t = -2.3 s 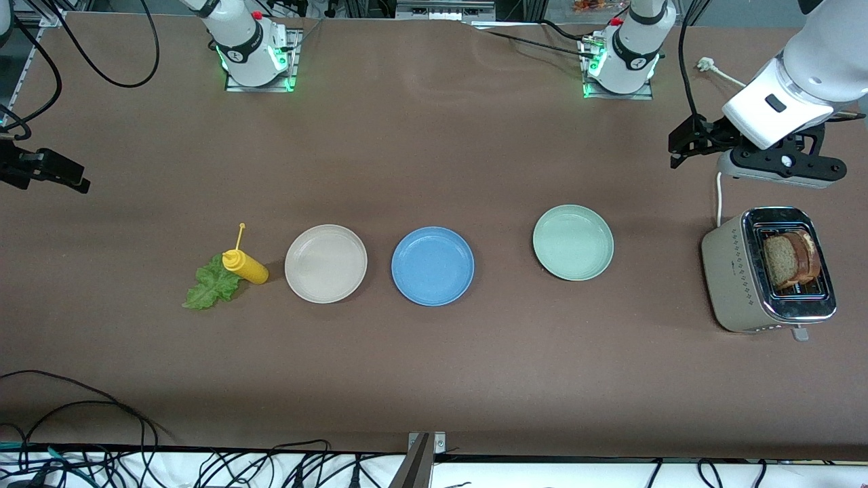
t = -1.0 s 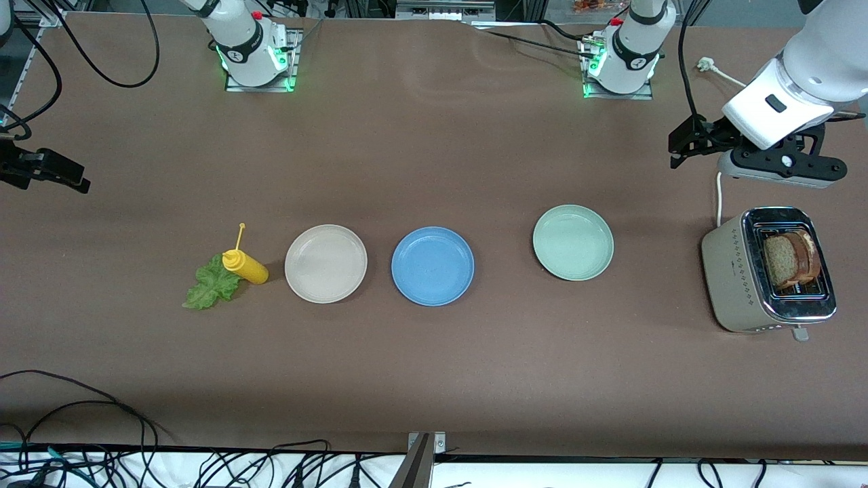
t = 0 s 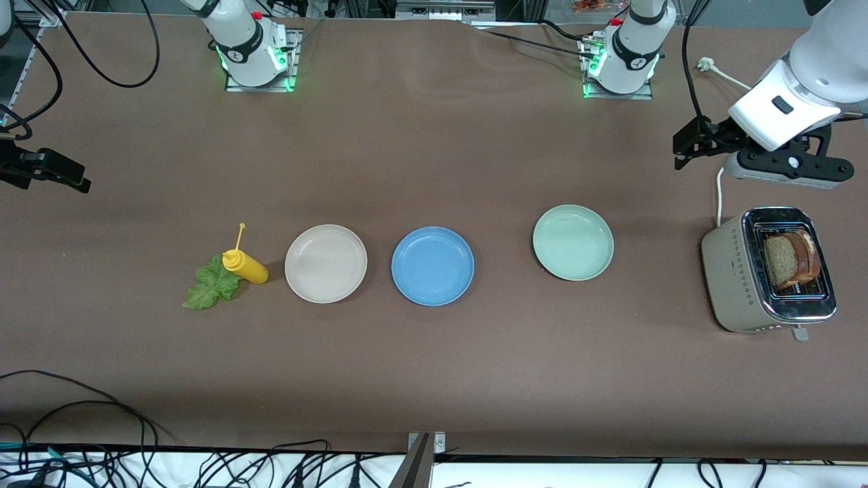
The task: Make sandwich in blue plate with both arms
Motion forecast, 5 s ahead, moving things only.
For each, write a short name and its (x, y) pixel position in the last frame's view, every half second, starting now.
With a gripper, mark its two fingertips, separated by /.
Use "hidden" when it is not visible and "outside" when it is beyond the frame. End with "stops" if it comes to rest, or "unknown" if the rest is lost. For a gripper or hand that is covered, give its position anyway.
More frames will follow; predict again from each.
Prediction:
robot's left gripper: (678, 164)/(735, 172) (673, 163)/(730, 172) (680, 164)/(737, 173) (682, 167)/(739, 175) (682, 167)/(739, 175) (718, 185)/(774, 189) (771, 231)/(821, 231) (771, 257)/(817, 256) (771, 258)/(816, 258) (767, 259)/(810, 260) (768, 260)/(804, 261)

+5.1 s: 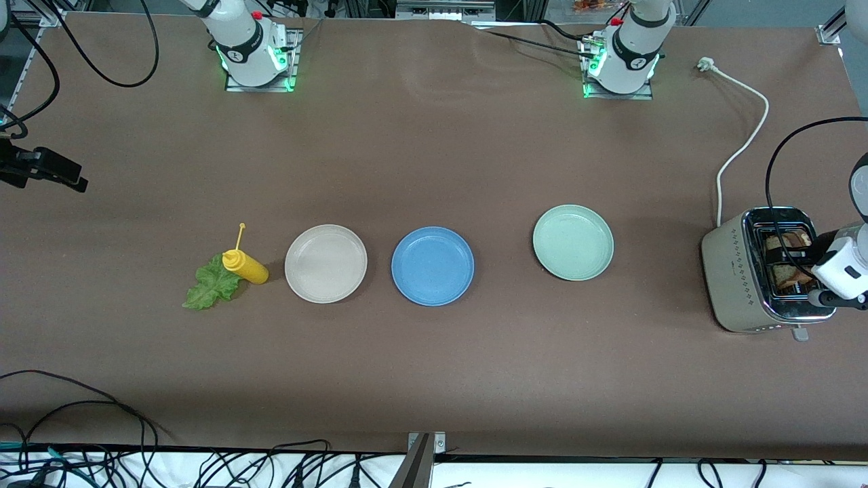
brown bread slice: (777, 262) (777, 262) (777, 262) (782, 263) (788, 264) (797, 268) (777, 271) (733, 271) (671, 264) (596, 258) (535, 255)
robot's left gripper: (768, 260)/(803, 261) (775, 261)/(785, 262) (778, 262)/(783, 262) (787, 265)/(791, 265) (803, 263)/(808, 263) (812, 260)/(818, 260) (791, 260)/(797, 260) (745, 258)/(750, 259) (682, 247)/(687, 248) (600, 233)/(604, 233) (534, 237)/(538, 238)

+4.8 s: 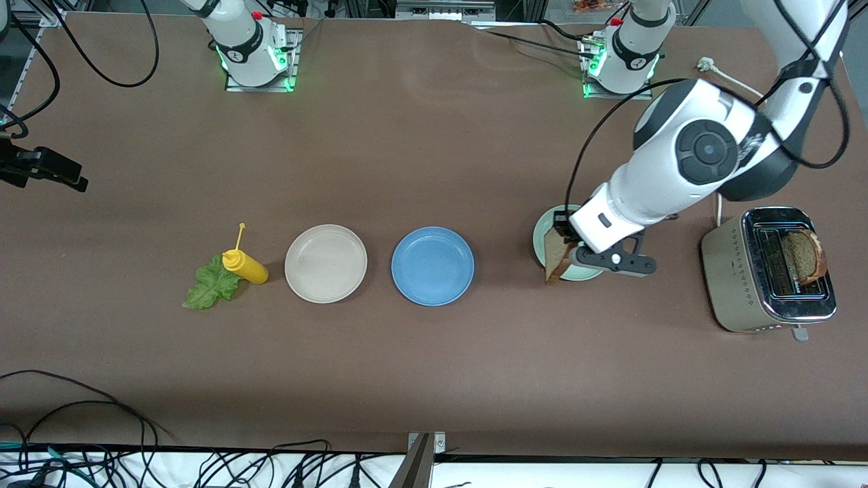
brown bread slice: (557, 255) (511, 254) (464, 254) (438, 253) (430, 253) (430, 253) (421, 252) (421, 254) (424, 257) stops
robot's left gripper: (567, 237)/(572, 237) (507, 238)/(511, 239) (462, 249)/(465, 250) (431, 229)/(435, 230) (432, 239)/(435, 240) (435, 243)/(439, 243) (426, 244)/(430, 244) (428, 247)/(431, 247) (430, 249)/(434, 249) (428, 248)/(435, 248) (423, 251)/(443, 252)

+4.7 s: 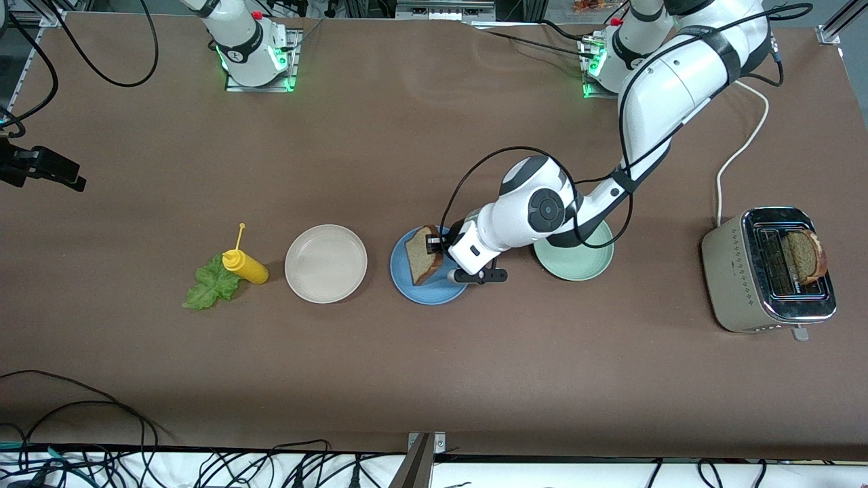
robot's left gripper: (428, 248)/(436, 248) (421, 253)/(449, 254) (441, 250)/(478, 251) (487, 235)/(530, 234) (546, 229)/(592, 225) (607, 224)/(655, 217) (663, 223)/(714, 220) (731, 224)/(782, 224) (770, 232)/(821, 234) (788, 240)/(839, 244) (790, 252)/(839, 255)
robot's right gripper: (25, 182)/(80, 186) (25, 182)/(80, 186) (25, 182)/(80, 186) (25, 182)/(80, 186) (25, 182)/(81, 186) (36, 185)/(91, 188) (58, 188)/(112, 190) (82, 202)/(133, 202) (98, 227)/(145, 224) (126, 259)/(168, 256) (162, 275)/(200, 276)

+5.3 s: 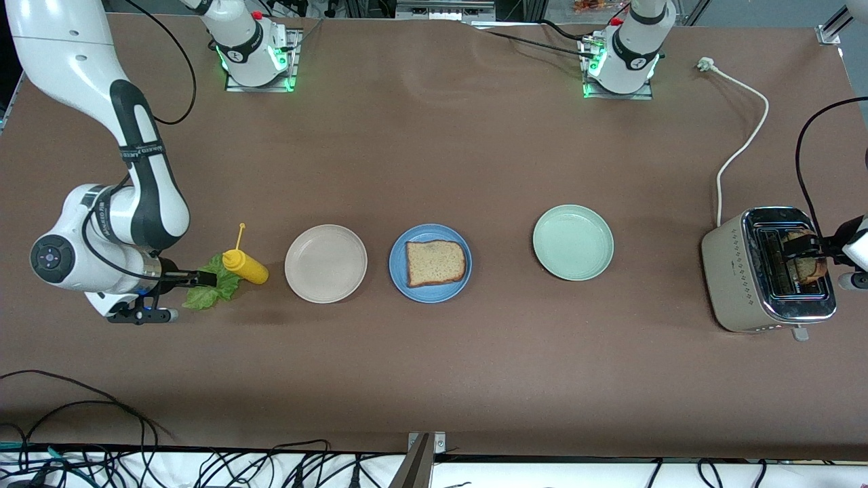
brown bread slice: (799, 258) (799, 258) (798, 258) (798, 258) (797, 258) (797, 258) (797, 258) (804, 261) (816, 259) (822, 239) (810, 215)
green lettuce leaf: (213, 282) (213, 282) (215, 277) (216, 271) (209, 260) (193, 243) (198, 226) (258, 216) (320, 216) (374, 225) (413, 235)
robot's left gripper: (785, 257)/(832, 259) (783, 259)/(828, 262) (799, 259)/(812, 260) (802, 259)/(809, 260) (803, 259)/(808, 260) (803, 260)/(808, 260) (804, 260)/(809, 260) (811, 261)/(816, 262) (827, 258)/(832, 259) (843, 233)/(849, 233) (824, 213)/(829, 213)
robot's right gripper: (175, 282)/(212, 283) (183, 286)/(218, 286) (198, 291)/(229, 290) (210, 290)/(221, 289) (203, 280)/(208, 280) (188, 264)/(193, 263) (189, 245)/(193, 244) (246, 236)/(251, 236) (311, 236)/(316, 236) (363, 246)/(368, 247) (407, 256)/(411, 258)

